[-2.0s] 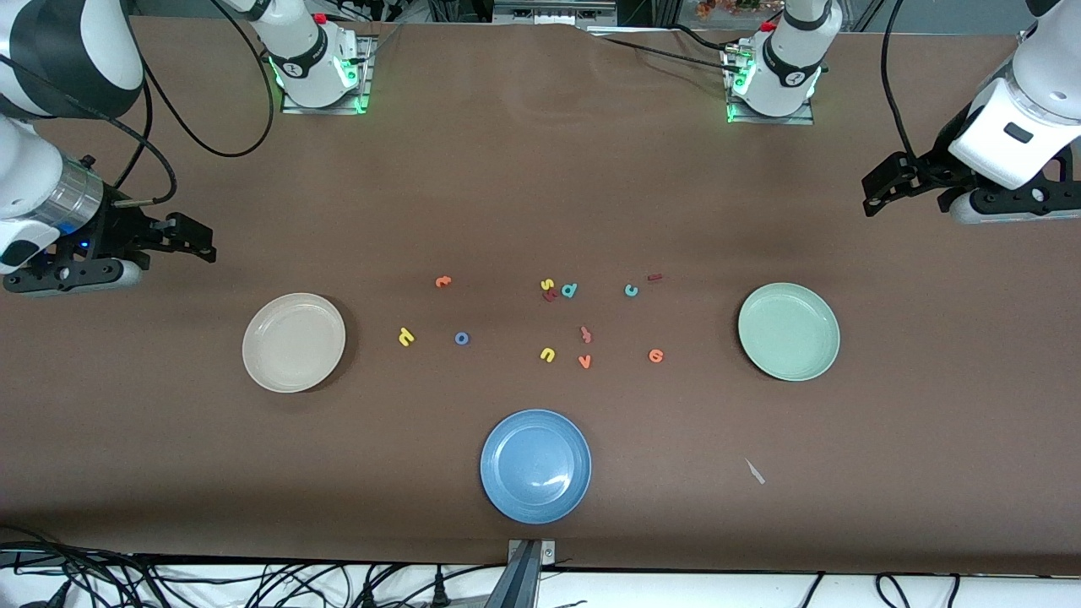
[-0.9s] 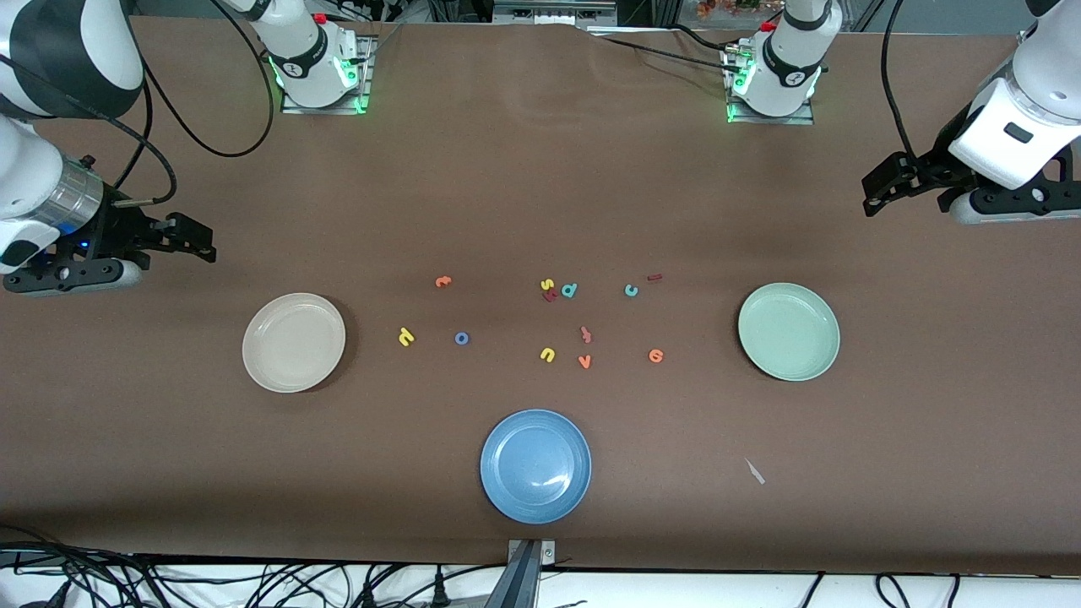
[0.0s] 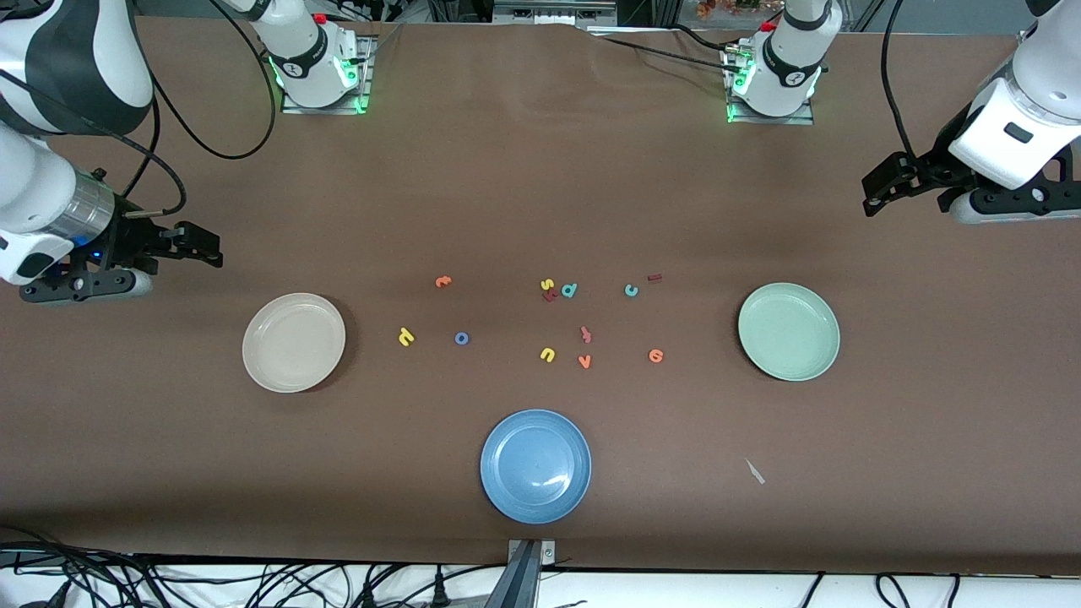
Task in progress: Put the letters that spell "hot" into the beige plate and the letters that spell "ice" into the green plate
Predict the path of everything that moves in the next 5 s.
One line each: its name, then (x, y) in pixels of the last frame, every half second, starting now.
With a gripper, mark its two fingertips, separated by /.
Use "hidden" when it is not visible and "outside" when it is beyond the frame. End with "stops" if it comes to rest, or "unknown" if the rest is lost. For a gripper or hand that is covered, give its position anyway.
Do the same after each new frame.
robot's left gripper: (868, 209)/(936, 205) (847, 209)/(913, 208) (765, 260)/(826, 265) (705, 310)/(761, 320) (643, 329)/(693, 346) (629, 336)/(671, 359) (649, 349)/(685, 371) (646, 351)/(674, 368) (651, 355)/(661, 362) (652, 355)/(661, 362) (696, 352)/(707, 357)
robot's right gripper: (160, 269)/(219, 263) (165, 271)/(223, 265) (171, 273)/(229, 267) (171, 271)/(228, 264) (175, 274)/(232, 268) (194, 272)/(249, 274) (260, 277)/(312, 281) (309, 309)/(358, 311) (352, 336)/(397, 331) (382, 348)/(425, 339) (381, 347)/(422, 332)

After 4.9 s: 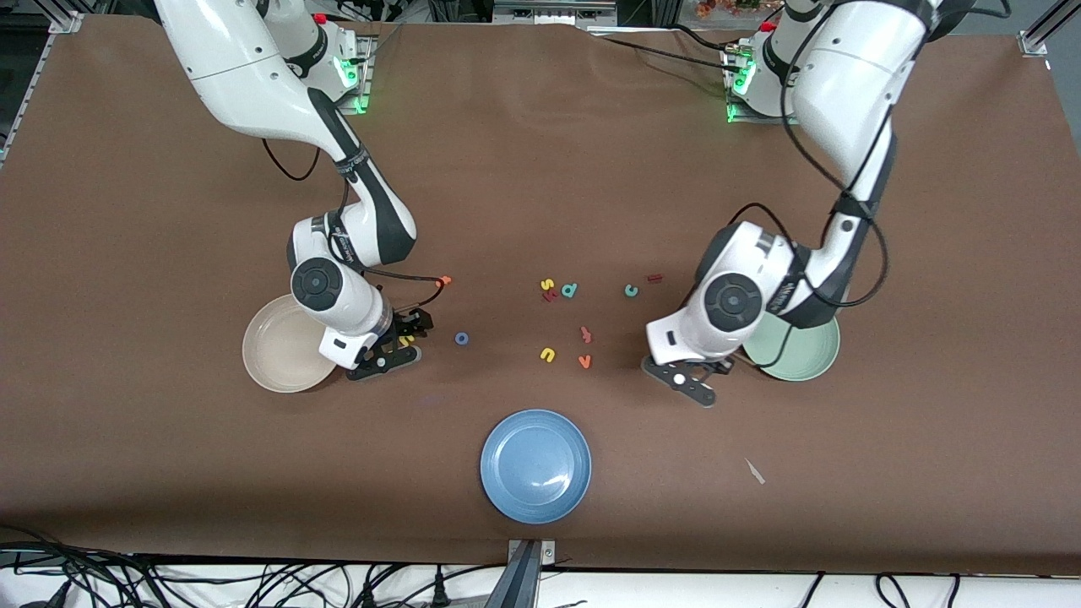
yellow letter h: (405, 336) (405, 336) (405, 336) hidden hidden hidden hidden hidden (299, 329) (299, 329) hidden
robot's left gripper: (682, 353)/(692, 359) (768, 342)/(780, 347) (771, 329)/(794, 337) (720, 314)/(763, 332) (659, 275)/(698, 299) (648, 258)/(677, 292) (652, 264)/(670, 293) (657, 272)/(664, 284) (653, 270)/(660, 282) (657, 276)/(659, 279) (719, 302)/(720, 305)
robot's right gripper: (381, 347)/(422, 333) (384, 348)/(421, 333) (388, 348)/(417, 335) (395, 346)/(417, 336) (401, 344)/(415, 337) (402, 342)/(413, 337) (330, 335)/(342, 330) (274, 328)/(287, 324) (281, 327)/(295, 324) (268, 323)/(311, 315) (325, 312)/(367, 316)

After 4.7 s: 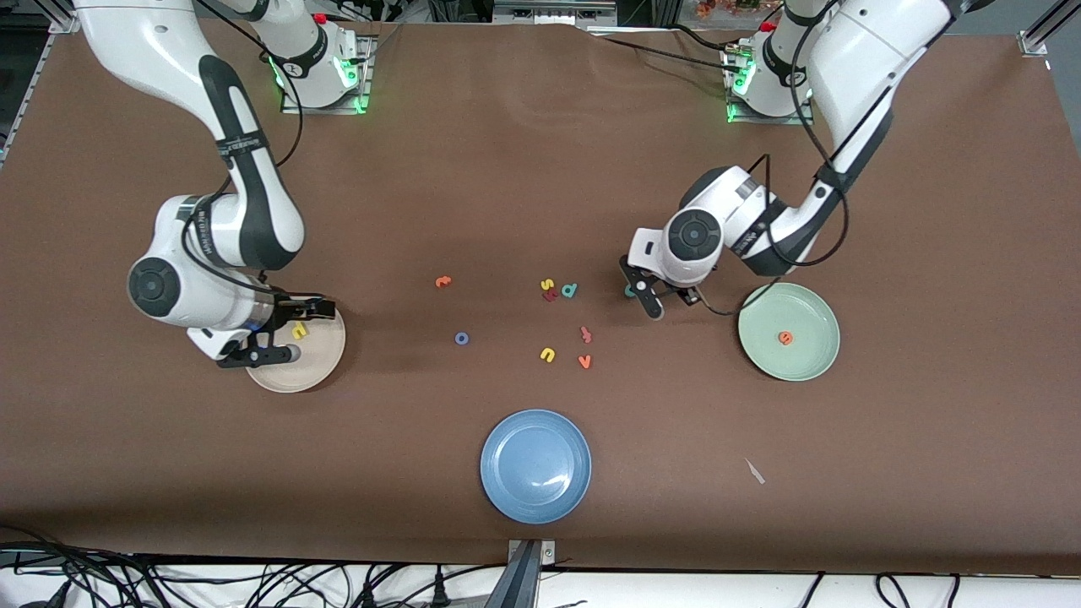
robot's left gripper: (673, 279)/(675, 282) (757, 320)/(759, 323) (762, 319)/(772, 339) (699, 295)/(722, 336) (637, 276)/(673, 302) (619, 278)/(654, 299) (611, 275)/(638, 290) (620, 282)/(631, 288) (665, 302)/(676, 309) (757, 325)/(769, 333) (772, 321)/(791, 336)
robot's right gripper: (287, 319)/(331, 315) (345, 307)/(385, 317) (385, 292)/(415, 318) (415, 276)/(438, 307) (420, 268)/(442, 299) (423, 264)/(445, 295) (428, 261)/(450, 292) (432, 265)/(449, 289) (436, 268)/(451, 287) (440, 273)/(448, 283) (441, 276)/(446, 281)

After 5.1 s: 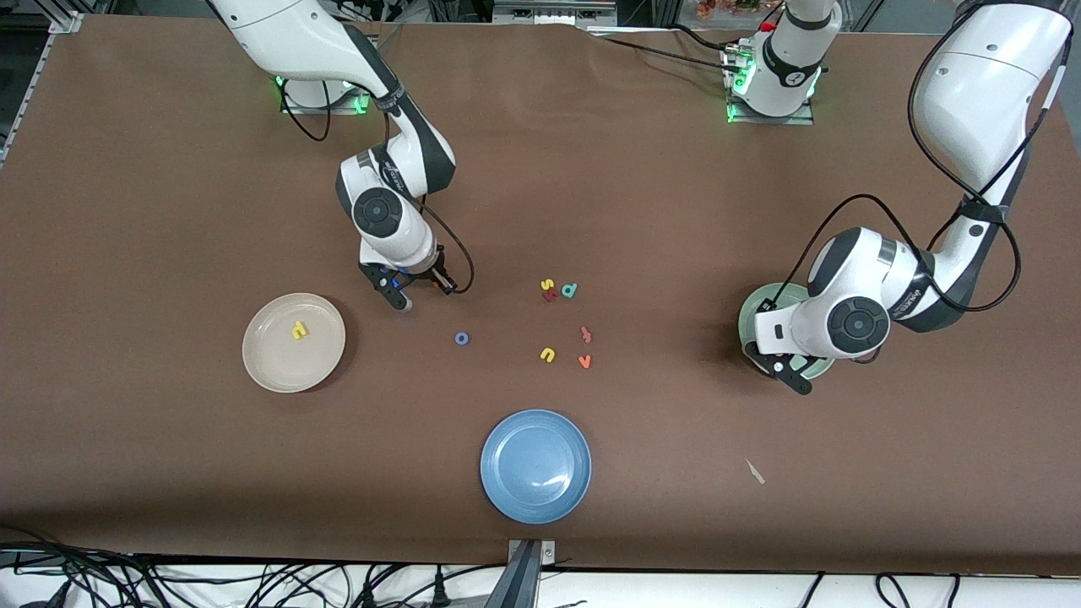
robot's left gripper: (769, 320)/(792, 337) (757, 303)/(799, 332) (787, 277)/(840, 308) (830, 253)/(895, 276) (885, 217)/(958, 224) (873, 214)/(944, 219) (866, 225)/(937, 227) stops
robot's right gripper: (440, 276)/(445, 282) (400, 288)/(407, 293) (309, 296)/(317, 299) (276, 309)/(289, 312) (276, 310)/(317, 323) (365, 309)/(408, 325) (412, 317)/(454, 331) (441, 326)/(482, 337) (442, 328)/(480, 336) stops

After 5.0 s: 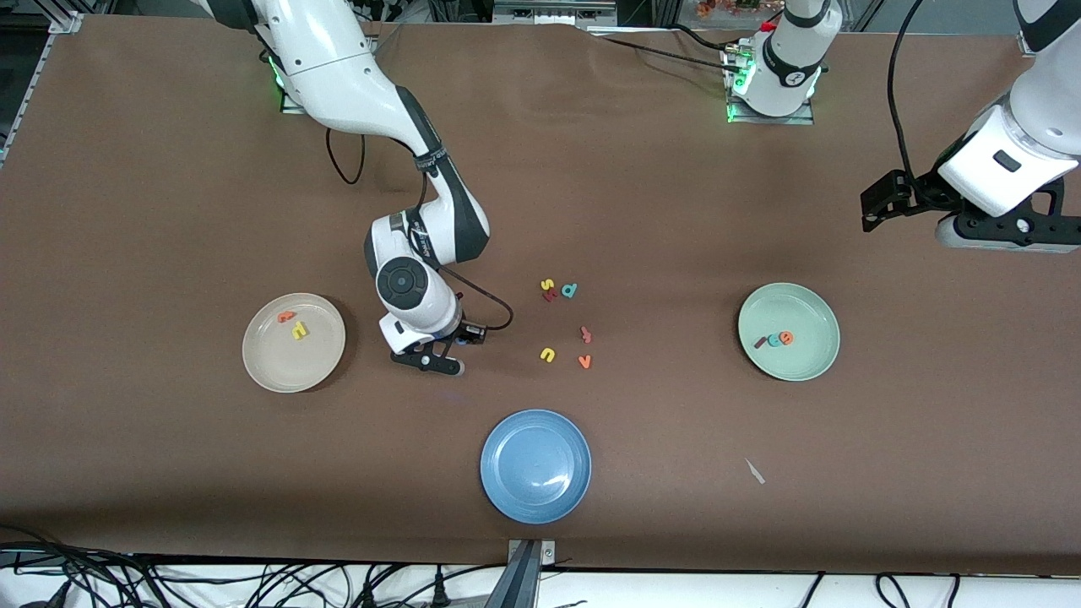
blue letter o: (461, 338) (461, 338) (461, 338) hidden hidden hidden (314, 334) stops
robot's right gripper: (448, 333)/(473, 339) (453, 334)/(472, 339) (457, 335)/(470, 338) (448, 332)/(461, 334) (367, 335)/(381, 336) (297, 332)/(311, 330) (283, 329)/(309, 327) (270, 329)/(315, 328) (261, 320)/(308, 323) (176, 308)/(230, 308) (126, 244)/(184, 243)

